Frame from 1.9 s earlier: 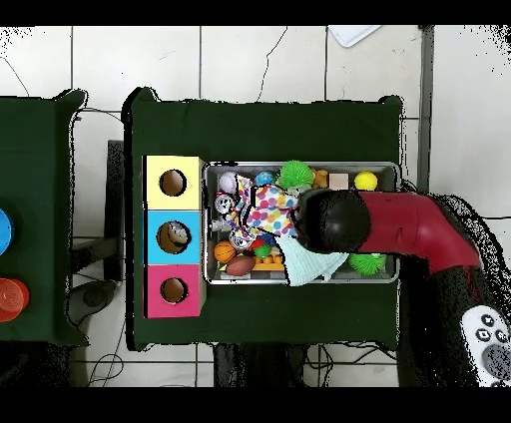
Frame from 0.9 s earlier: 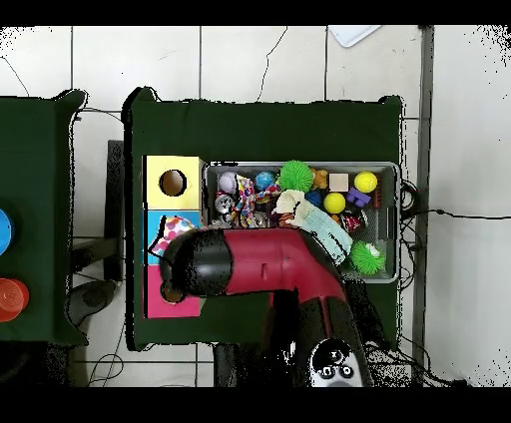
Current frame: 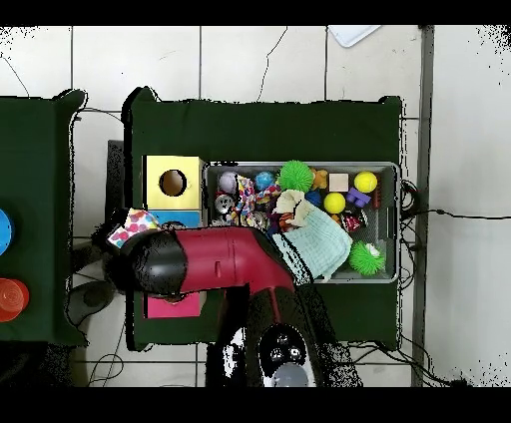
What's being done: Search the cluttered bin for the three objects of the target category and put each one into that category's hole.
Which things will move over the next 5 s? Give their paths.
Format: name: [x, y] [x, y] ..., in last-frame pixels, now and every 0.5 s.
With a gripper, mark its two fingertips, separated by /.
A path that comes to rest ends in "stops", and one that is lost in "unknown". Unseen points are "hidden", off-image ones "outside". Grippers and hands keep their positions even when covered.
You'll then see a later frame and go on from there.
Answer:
polka-dot cloth: [137, 234] [177, 229] [181, 234] [174, 235] [174, 239] [182, 247] [186, 253] [182, 258] [173, 261] [168, 265] [168, 266]
clear plastic bottle: hidden [213, 227] [211, 226] [202, 221] [198, 218] hidden hidden hidden hidden hidden hidden
gripper: [184, 249]/[184, 249] [221, 241]/[221, 241] [226, 240]/[226, 240] [216, 232]/[216, 232] [216, 227]/[216, 227] [224, 227]/[225, 227] [217, 224]/[217, 224] [199, 222]/[199, 222] [184, 225]/[184, 225] [173, 229]/[173, 229] [170, 230]/[170, 230]

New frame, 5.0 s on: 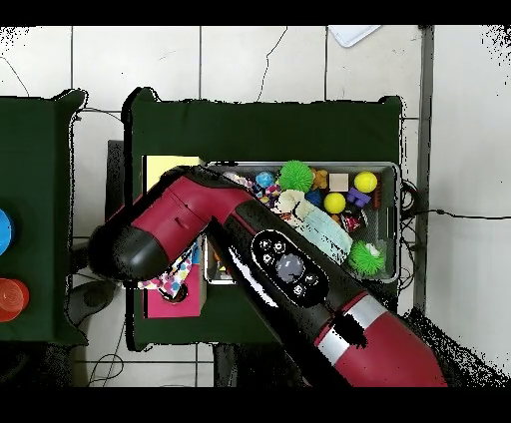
polka-dot cloth: [168, 267] [169, 269] [169, 270] [173, 268] [180, 267] stops
gripper: [170, 230]/[170, 230] [166, 233]/[166, 233] [164, 233]/[164, 233] [167, 233]/[167, 233] [175, 239]/[163, 225] [175, 239]/[164, 225] [175, 239]/[164, 225] [185, 236]/[174, 222] [196, 244]/[186, 229] [191, 256]/[181, 243] [189, 265]/[179, 252]

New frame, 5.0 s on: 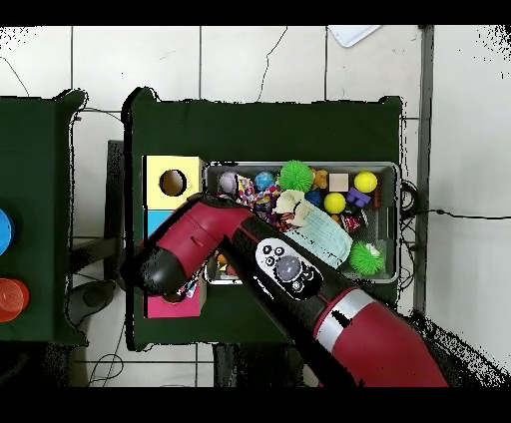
polka-dot cloth: [182, 266] [182, 264] [181, 259] [188, 244] [206, 218] [253, 191] [302, 179] [324, 174] [338, 172] stops
gripper: [190, 266]/[180, 253] [186, 261]/[182, 256] [184, 258]/[184, 258] [194, 246]/[194, 246] [228, 205]/[228, 205] [269, 193]/[269, 193] [310, 193]/[310, 193] [341, 189]/[359, 184] [353, 188]/[371, 185] [347, 180]/[366, 176] [316, 181]/[334, 175]

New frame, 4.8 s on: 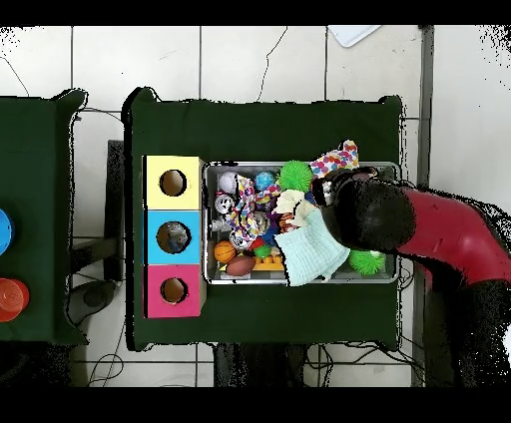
gripper: [329, 178]/[348, 173] [299, 182]/[318, 176] [283, 193]/[301, 187] [281, 218]/[298, 214] [280, 220]/[297, 217] [272, 226]/[288, 222] [247, 226]/[263, 222] [231, 224]/[247, 221] [250, 209]/[265, 207] [268, 201]/[283, 200] [262, 187]/[278, 186]

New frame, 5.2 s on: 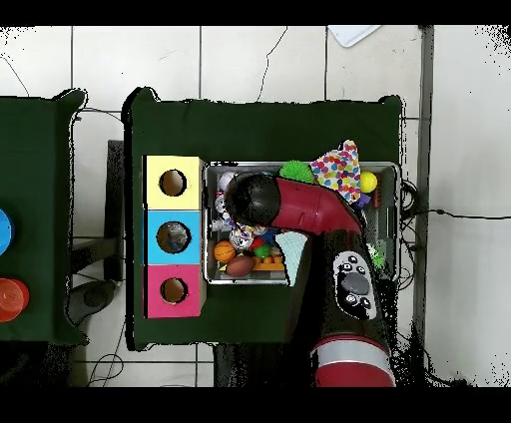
crumpled polka-dot cloth: [243, 209] [243, 209] [243, 209] [243, 209] [240, 210] [239, 212] [240, 213] [252, 211] [287, 209] [323, 207] [323, 206]
gripper: [254, 184]/[270, 181] [244, 176]/[260, 174] [251, 182]/[267, 180] [250, 192]/[265, 190] [244, 205]/[259, 203] [250, 209]/[251, 209] [249, 211]/[249, 211] [267, 221]/[267, 221] [313, 215]/[313, 215] [343, 206]/[345, 206] [330, 201]/[348, 199]

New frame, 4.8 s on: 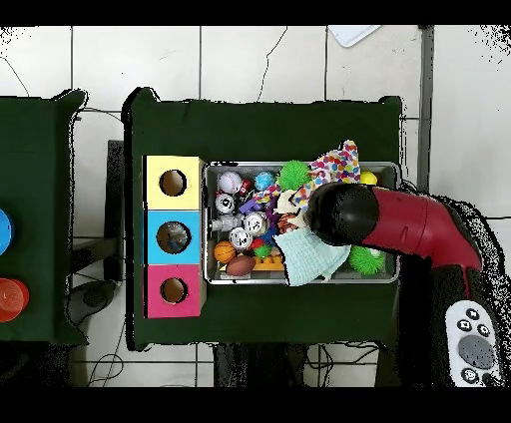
crumpled polka-dot cloth: [321, 204] [328, 211] [330, 212] [331, 212] stops
gripper: [333, 204]/[352, 202] [318, 195]/[336, 192] [288, 185]/[306, 181] [260, 181]/[277, 176] [253, 179]/[269, 175] [252, 186]/[267, 181] [273, 169]/[288, 165] [297, 150]/[313, 147] [320, 160]/[336, 159] [310, 176]/[325, 174] [295, 189]/[310, 186]

